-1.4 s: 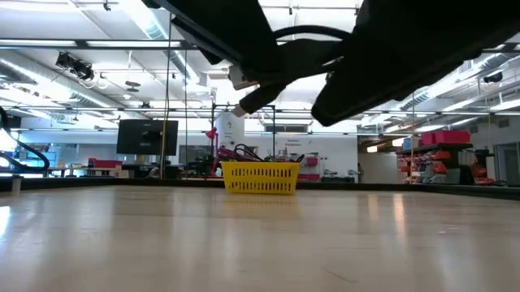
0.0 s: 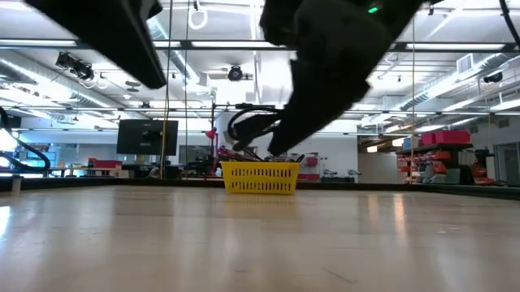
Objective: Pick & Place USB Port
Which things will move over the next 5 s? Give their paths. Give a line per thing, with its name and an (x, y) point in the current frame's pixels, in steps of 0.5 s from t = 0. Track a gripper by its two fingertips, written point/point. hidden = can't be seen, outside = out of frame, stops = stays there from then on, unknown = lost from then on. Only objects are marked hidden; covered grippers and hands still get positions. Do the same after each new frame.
black coiled USB cable: (260, 127) (258, 131) (256, 136) (256, 144) (261, 153) (264, 159) stops
robot's left gripper: (160, 86)/(155, 85) (149, 131)/(145, 132) (161, 175)/(156, 177) (160, 176)/(155, 178) (159, 176)/(154, 178) (162, 175)/(156, 177) (188, 38)/(188, 38) (143, 51)/(142, 49) (119, 58)/(117, 56) (104, 96)/(102, 94) (94, 95)/(90, 91)
robot's right gripper: (275, 155)/(275, 155) (255, 146)/(256, 146) (257, 146)/(257, 146) (256, 144)/(257, 145) (252, 140)/(257, 144) (231, 113)/(234, 121) outside outside (407, 39)/(403, 43) (403, 79)/(400, 82) (403, 78)/(400, 82)

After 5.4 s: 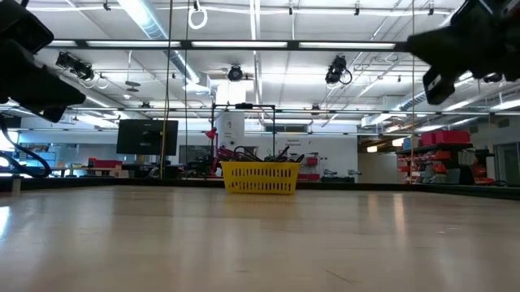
robot's left gripper: (83, 97)/(77, 93) (72, 97)/(65, 93) (72, 97)/(65, 93) (79, 95)/(72, 90) (126, 70)/(125, 64) (138, 84)/(139, 80) (133, 90)/(136, 86) (133, 90)/(136, 87) (133, 90)/(136, 87) (133, 90)/(136, 87) (143, 80)/(142, 75)
robot's right gripper: (407, 45)/(404, 49) outside/(418, 1) (421, 3)/(419, 7) (425, 8)/(423, 12) (424, 11)/(423, 14) (424, 12)/(422, 16) (422, 18)/(422, 21) (421, 20)/(420, 24) (420, 59)/(416, 62) (413, 69)/(410, 72) (413, 69)/(410, 71)

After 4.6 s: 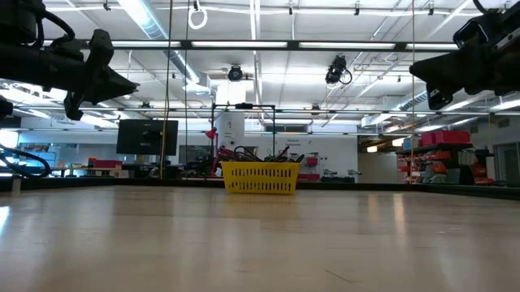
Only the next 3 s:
robot's left gripper: (133, 90)/(136, 87) (132, 68)/(129, 64) (127, 66)/(123, 62) (129, 62)/(124, 58) stops

